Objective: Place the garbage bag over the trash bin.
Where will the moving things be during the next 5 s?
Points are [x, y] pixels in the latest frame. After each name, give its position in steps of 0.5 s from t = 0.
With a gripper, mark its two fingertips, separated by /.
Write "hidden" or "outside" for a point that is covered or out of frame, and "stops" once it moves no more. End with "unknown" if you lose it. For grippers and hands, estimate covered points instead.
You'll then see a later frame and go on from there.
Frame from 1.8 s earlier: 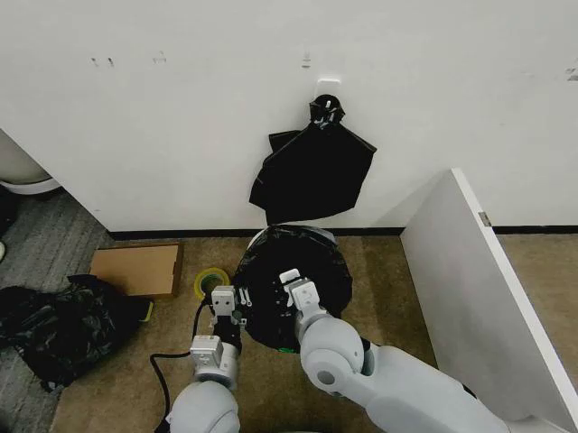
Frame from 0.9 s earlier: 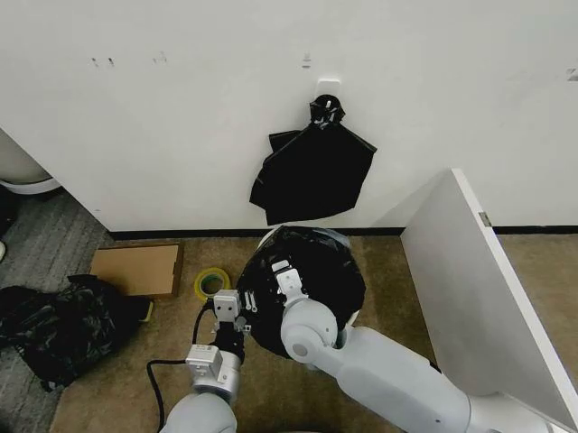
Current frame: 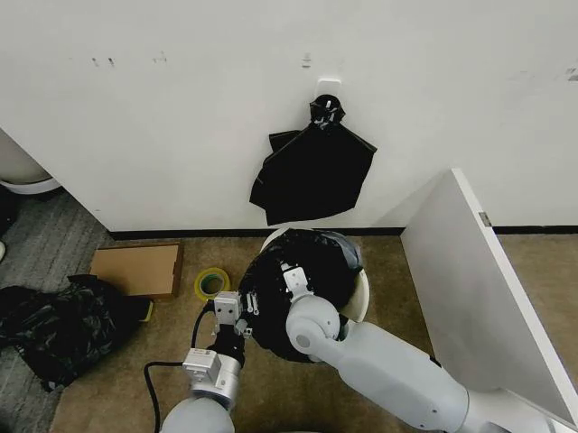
black garbage bag: [300, 292] [283, 283] [272, 274] [269, 266] [268, 267] [273, 269] stops
white trash bin: [308, 290] [290, 283] [278, 276] [275, 270] [275, 269] [280, 272] stops
robot's left gripper: [254, 274]/[254, 274] [231, 263]/[232, 263] [228, 266]/[229, 266] [228, 266]/[228, 266] [227, 265]/[228, 265] [229, 263]/[229, 263] [230, 262]/[230, 262] [230, 263]/[231, 263] [228, 261]/[228, 261] stops
robot's right gripper: [291, 280]/[291, 280] [283, 279]/[283, 279] [290, 277]/[290, 277] [316, 282]/[302, 288] [323, 278]/[288, 296] [309, 284]/[279, 297] [317, 286]/[291, 297] [314, 285]/[307, 289] [312, 286]/[312, 286] [310, 285]/[310, 285] [318, 285]/[305, 293]

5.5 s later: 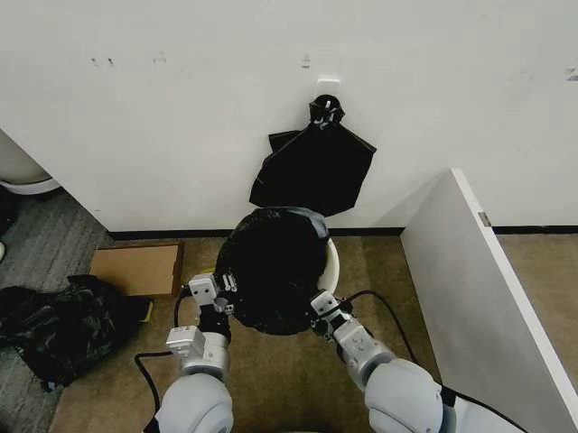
black garbage bag: [273, 270] [272, 264] [274, 265] [276, 266] [274, 264] [271, 261] [268, 259] [269, 259] [269, 260] [264, 257] [256, 252]
white trash bin: [281, 272] [280, 266] [282, 267] [284, 269] [282, 267] [279, 264] [277, 262] [278, 262] [278, 262] [272, 259] [262, 254]
robot's right gripper: [311, 293]/[311, 294] [313, 282]/[306, 288] [316, 281]/[301, 298] [317, 289]/[316, 291] [313, 285]/[313, 286] [311, 274]/[308, 276] [324, 275]/[306, 294] [323, 283]/[316, 290] [314, 296]/[314, 296] [312, 271]/[300, 278] [349, 274]/[317, 285]

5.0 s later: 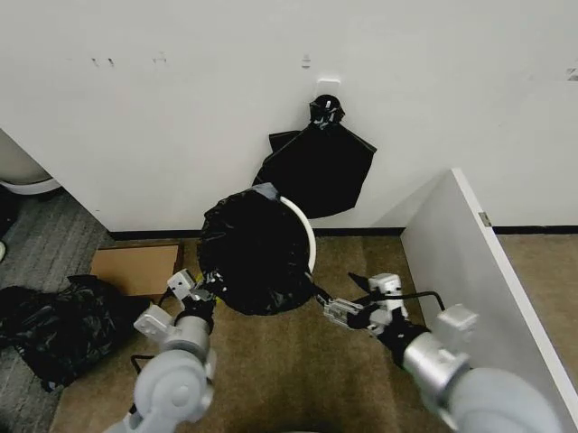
black garbage bag: [256, 252] [258, 255] [260, 259] [263, 260] [263, 259] [264, 258] [267, 260] [269, 263] [271, 267] [273, 269] [275, 270]
white trash bin: [262, 254] [272, 257] [283, 259] [285, 260] [284, 259] [281, 257] [279, 258] [280, 261] [281, 264] [282, 266] [283, 268]
robot's left gripper: [221, 262]/[221, 261] [240, 278]/[240, 278] [240, 276]/[240, 276] [242, 276]/[242, 276] [242, 276]/[242, 276] [241, 277]/[241, 277] [239, 274]/[239, 273] [235, 277]/[235, 277] [239, 280]/[239, 280] [241, 283]/[241, 283] [243, 284]/[243, 284]
robot's right gripper: [349, 274]/[317, 285] [342, 274]/[320, 278] [328, 295]/[310, 301] [319, 296]/[307, 298] [314, 295]/[311, 295] [318, 287]/[318, 287] [339, 291]/[339, 291] [357, 273]/[353, 272] [363, 261]/[349, 271] [349, 274]/[333, 298] [339, 274]/[328, 289]

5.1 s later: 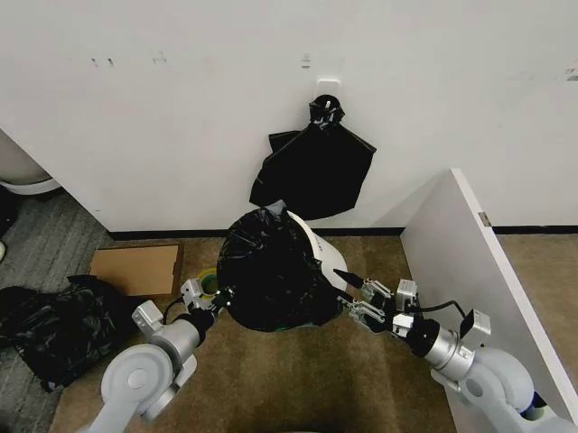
black garbage bag: [275, 271] [275, 270] [275, 270] [275, 270] [276, 270] [278, 270] [282, 268] [280, 269] [276, 277] [281, 286] [288, 294]
white trash bin: [284, 269] [284, 268] [284, 268] [284, 268] [285, 269] [286, 269] [286, 269] [286, 270] [278, 279] [282, 288] [288, 296]
robot's left gripper: [243, 284]/[243, 284] [243, 284]/[243, 284] [243, 284]/[243, 284] [244, 284]/[245, 284] [245, 284]/[245, 284] [246, 284]/[246, 284] [246, 283]/[246, 283] [246, 282]/[246, 282] [236, 278]/[236, 278] [248, 273]/[248, 273] [249, 274]/[249, 274]
robot's right gripper: [337, 276]/[328, 288] [333, 283]/[333, 283] [336, 282]/[336, 282] [340, 274]/[333, 285] [334, 281]/[330, 288] [330, 286]/[330, 286] [348, 269]/[348, 269] [338, 298]/[337, 298] [382, 254]/[373, 255] [384, 241]/[368, 236] [363, 256]/[341, 253]

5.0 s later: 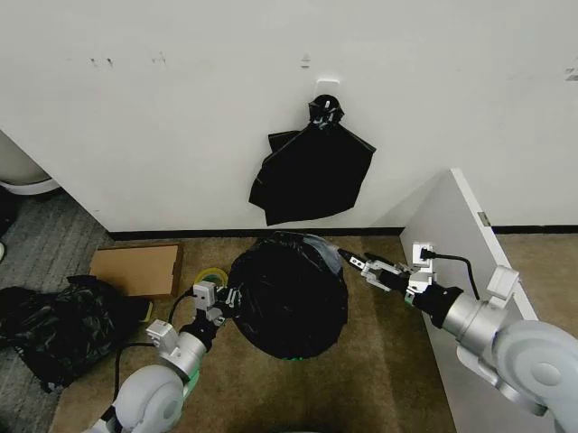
black garbage bag: [288, 294] [289, 292] [289, 291] [292, 291] [296, 292] [290, 294] [280, 296] [283, 290] [285, 285] stops
white trash bin: [288, 296] [289, 294] [289, 293] [291, 293] [294, 294] [288, 295] [279, 297] [282, 292] [284, 286] stops
robot's left gripper: [249, 274]/[249, 274] [250, 275]/[250, 275] [249, 273]/[249, 273] [251, 273]/[251, 273] [252, 274]/[252, 274] [242, 281]/[242, 281] [239, 304]/[239, 304] [236, 302]/[242, 298] [229, 295]/[250, 284] [207, 272]/[243, 268] [157, 303]/[209, 302]
robot's right gripper: [363, 256]/[341, 253] [349, 253]/[337, 252] [341, 253]/[341, 253] [345, 250]/[345, 250] [354, 252]/[354, 252] [372, 242]/[367, 242] [373, 266]/[347, 269] [371, 276]/[336, 279] [361, 279]/[327, 284] [380, 267]/[342, 273] [414, 290]/[366, 296]

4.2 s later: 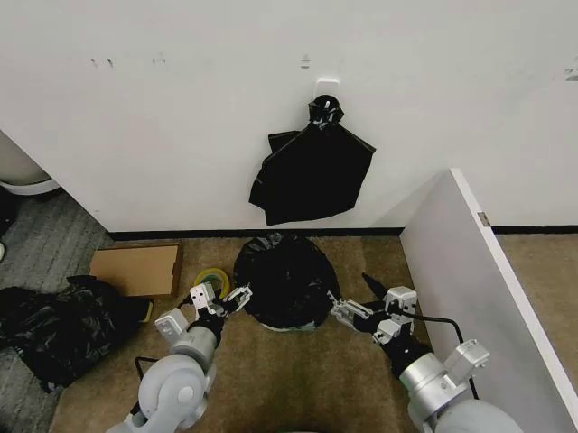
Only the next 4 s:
robot's left gripper: [225, 293]/[252, 281] [189, 279]/[231, 278] [151, 311]/[205, 310] [148, 303]/[203, 302] stops
robot's right gripper: [360, 278]/[325, 282] [390, 267]/[346, 275] [429, 296]/[380, 299] [438, 295]/[388, 296] stops

